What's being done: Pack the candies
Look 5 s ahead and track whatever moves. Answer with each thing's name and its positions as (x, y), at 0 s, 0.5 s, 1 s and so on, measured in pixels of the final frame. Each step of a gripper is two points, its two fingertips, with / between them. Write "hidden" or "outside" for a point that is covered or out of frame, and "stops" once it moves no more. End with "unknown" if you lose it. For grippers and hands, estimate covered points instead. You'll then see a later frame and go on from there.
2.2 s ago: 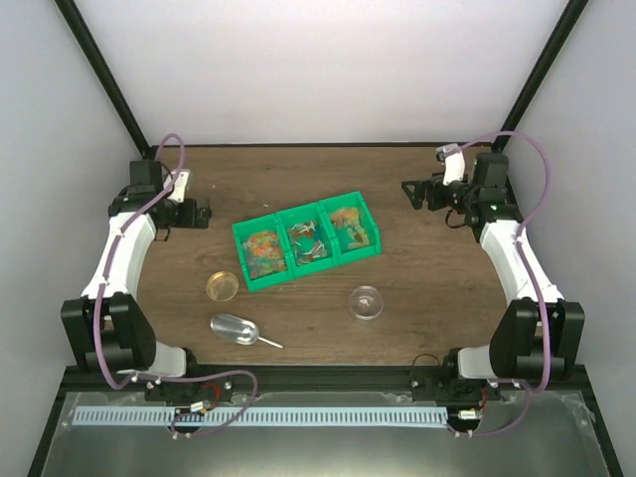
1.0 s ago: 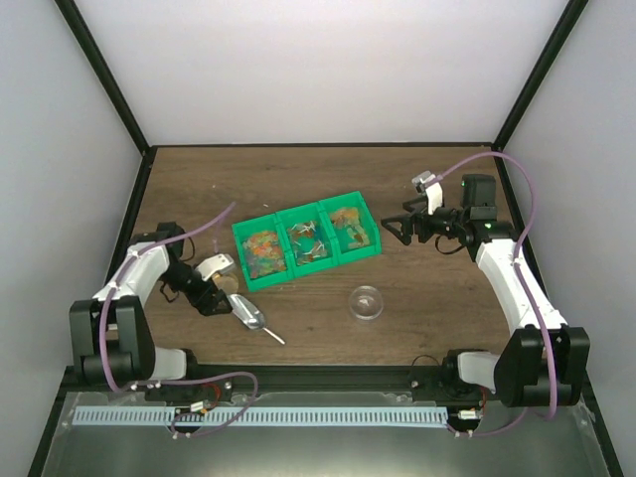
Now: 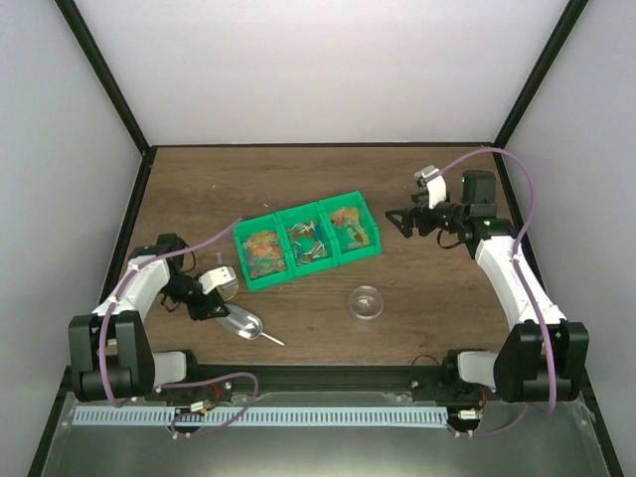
metal scoop: (242, 323) (247, 319) (254, 292) (266, 273) (278, 265) (279, 269) (280, 270) (280, 270) (284, 269) (316, 249) (349, 228)
robot's left gripper: (225, 307)/(228, 314) (228, 309)/(228, 310) (231, 282)/(231, 282) (244, 262)/(244, 262) (255, 261)/(255, 261) (256, 265)/(256, 266) (257, 266)/(257, 266) (257, 266)/(257, 266) (256, 257)/(259, 267) (255, 195)/(269, 213) (294, 201)/(303, 215)
robot's right gripper: (386, 214)/(411, 197) (381, 214)/(402, 195) (340, 263)/(352, 230) (316, 277)/(320, 242) (309, 270)/(311, 251) (309, 271)/(310, 255) (309, 274)/(309, 260) (309, 273)/(308, 263) (310, 270)/(310, 267) (345, 249)/(347, 246) (366, 237)/(369, 235)

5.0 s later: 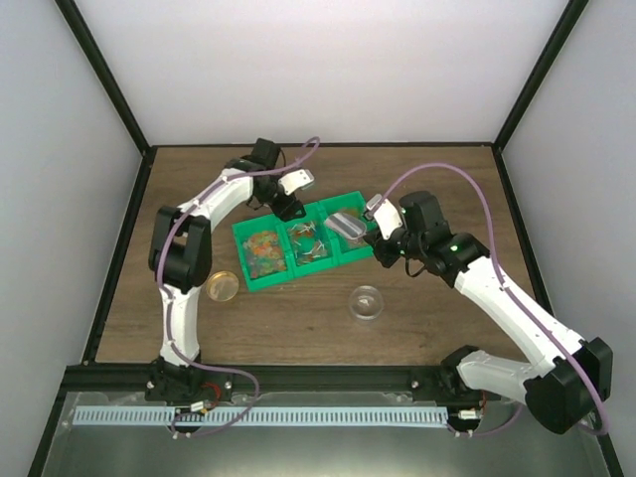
metal scoop: (349, 228) (353, 231) (359, 222) (362, 217) (366, 222) (365, 222) (363, 222) (358, 223) (355, 221) (356, 208) (360, 210)
robot's left gripper: (293, 200)/(303, 214) (304, 209)/(305, 211) (307, 210)/(309, 211) (305, 209)/(307, 210) (308, 211)/(309, 212) (309, 213)/(311, 214) (310, 214)/(311, 215) (309, 214)/(311, 215) (308, 214)/(309, 215) stops
robot's right gripper: (366, 237)/(368, 235) (370, 242)/(372, 240) (380, 224)/(383, 222) (376, 215)/(378, 213) (377, 218)/(379, 216) (371, 211)/(373, 209) (364, 213)/(366, 211) (364, 226)/(366, 224) (368, 232)/(370, 231) (371, 219)/(373, 217) (375, 223)/(377, 221)

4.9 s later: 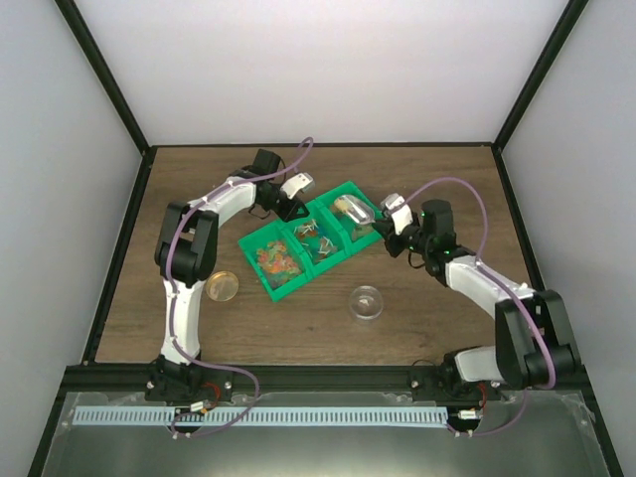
metal scoop: (358, 211) (375, 225) (383, 258) (388, 291) (392, 300) (396, 295) (392, 298) (387, 269) (381, 225) (373, 210) (367, 221)
robot's left gripper: (305, 212)/(306, 213) (298, 207)/(310, 220) (295, 194)/(312, 213) (295, 195)/(311, 214) (294, 198)/(310, 218) (293, 201)/(309, 221) (292, 202)/(309, 222) (291, 203)/(307, 222) (294, 202)/(304, 214) (297, 212)/(302, 216) (297, 218)/(300, 219)
robot's right gripper: (374, 224)/(376, 222) (402, 231)/(404, 228) (408, 274)/(409, 271) (414, 299)/(414, 295) (417, 307)/(418, 303) (423, 297)/(423, 293) (416, 299)/(416, 295) (414, 287)/(414, 284) (399, 222)/(401, 220) (383, 215)/(385, 213) (377, 223)/(379, 221)

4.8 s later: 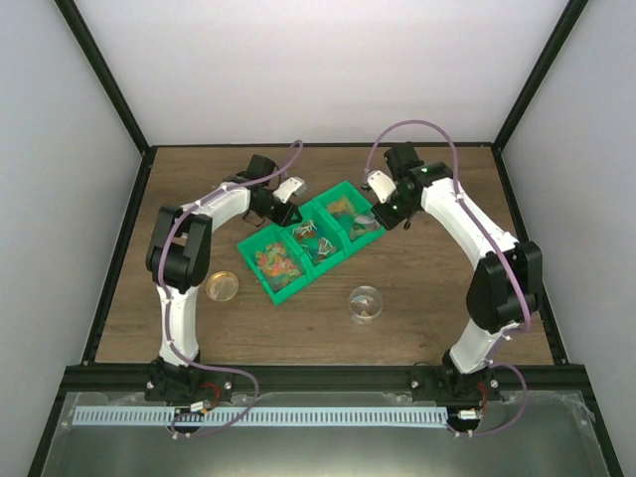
metal scoop: (368, 221) (365, 222) (359, 221) (350, 216) stops
robot's right gripper: (379, 220)/(381, 218) (373, 220)/(375, 219) (362, 216)/(364, 214) (356, 220)/(358, 218) (357, 226)/(359, 225) (355, 221)/(357, 220) (357, 224)/(359, 222) (358, 226)/(361, 225) (357, 222)/(359, 221) (355, 225)/(357, 224) (353, 228)/(355, 226)

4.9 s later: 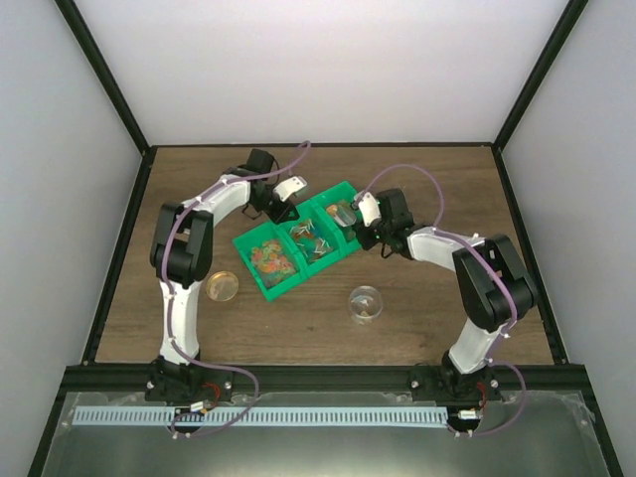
metal scoop: (345, 217) (352, 213) (358, 214) (364, 221) (371, 236) (382, 273) (391, 296) (390, 300) (394, 298) (396, 288) (386, 236)
robot's left gripper: (295, 215)/(297, 217) (295, 212)/(296, 214) (294, 212)/(295, 213) (291, 210)/(293, 211) (285, 201)/(298, 213) (284, 195)/(301, 212) (285, 195)/(302, 212) (285, 197)/(302, 214) (285, 197)/(302, 214) (285, 198)/(301, 216) (288, 207)/(299, 217)
robot's right gripper: (353, 227)/(356, 225) (358, 229)/(360, 227) (367, 219)/(369, 218) (371, 217)/(373, 215) (396, 249)/(397, 245) (411, 287)/(412, 284) (416, 305)/(417, 301) (415, 305)/(416, 301) (420, 301)/(420, 297) (421, 296)/(421, 293) (406, 236)/(408, 234)

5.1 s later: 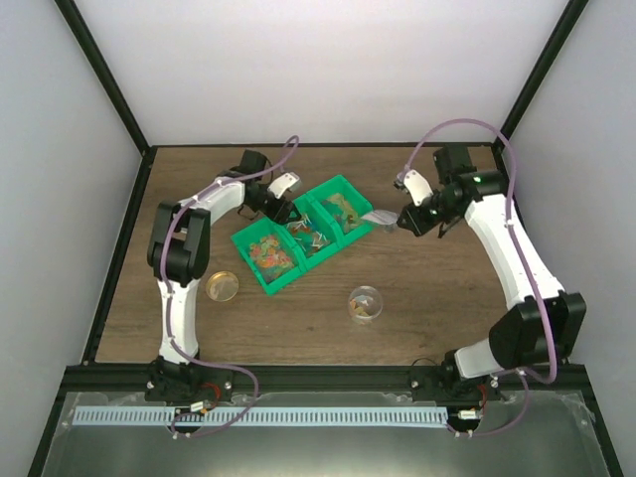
metal scoop: (383, 219) (362, 219) (355, 218) (354, 217) (354, 213) (354, 213) (354, 212) (352, 212) (351, 212) (347, 211) (341, 210)
robot's right gripper: (399, 224)/(401, 222) (373, 215)/(375, 214) (368, 209)/(370, 209) (368, 216)/(370, 216) (360, 209)/(363, 209) (364, 207)/(367, 206) (363, 207)/(365, 206) (362, 214)/(364, 212) (356, 209)/(359, 207) (349, 207)/(351, 205) (352, 218)/(354, 217)

